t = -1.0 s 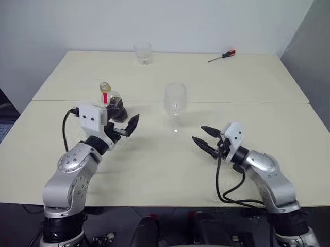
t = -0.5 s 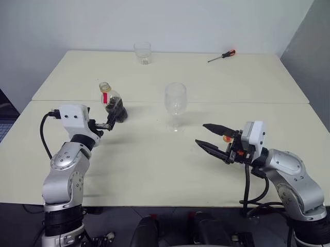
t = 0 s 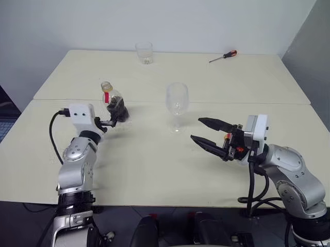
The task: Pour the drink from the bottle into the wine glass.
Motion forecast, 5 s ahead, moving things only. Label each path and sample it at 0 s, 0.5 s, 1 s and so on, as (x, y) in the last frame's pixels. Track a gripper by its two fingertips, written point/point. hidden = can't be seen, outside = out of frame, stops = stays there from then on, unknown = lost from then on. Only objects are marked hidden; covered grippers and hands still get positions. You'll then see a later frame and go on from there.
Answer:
plastic cola bottle: (115, 103) (116, 102) (114, 101) (121, 101) (152, 66) (156, 68) (154, 67) (153, 63) (153, 61) (152, 60) (152, 58)
left gripper: (96, 104)/(121, 104) (104, 101)/(126, 101) (108, 98)/(129, 100) (113, 96)/(129, 100) (144, 60)/(155, 73) (152, 56)/(151, 77) (152, 55)/(147, 75) (154, 52)/(145, 72) (154, 51)/(144, 70) (153, 49)/(143, 68) (154, 47)/(143, 66)
right gripper: (198, 119)/(190, 136) (198, 114)/(190, 130) (200, 114)/(191, 128) (199, 112)/(191, 126) (201, 90)/(192, 103) (202, 83)/(192, 94) stops

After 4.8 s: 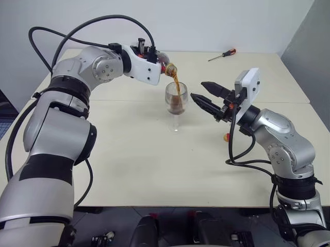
plastic cola bottle: (152, 58) (152, 57) (153, 56) (154, 55) (155, 56) (156, 53) (137, 59) (105, 79) (93, 95) (95, 101) (96, 102)
left gripper: (154, 48)/(143, 67) (154, 47)/(143, 66) (155, 45)/(144, 64) (156, 45)/(145, 64) (155, 45)/(147, 65) (149, 43)/(153, 64) (128, 53)/(144, 64) (95, 77)/(116, 78) (82, 94)/(102, 92) (83, 101)/(103, 99) (83, 113)/(108, 112)
right gripper: (201, 83)/(190, 94) (201, 83)/(190, 94) (201, 84)/(191, 95) (201, 84)/(191, 95) (201, 84)/(191, 95) (201, 84)/(190, 95) (194, 110)/(186, 123) (187, 126)/(179, 139) (184, 124)/(176, 136) (186, 123)/(177, 135) (194, 123)/(185, 134)

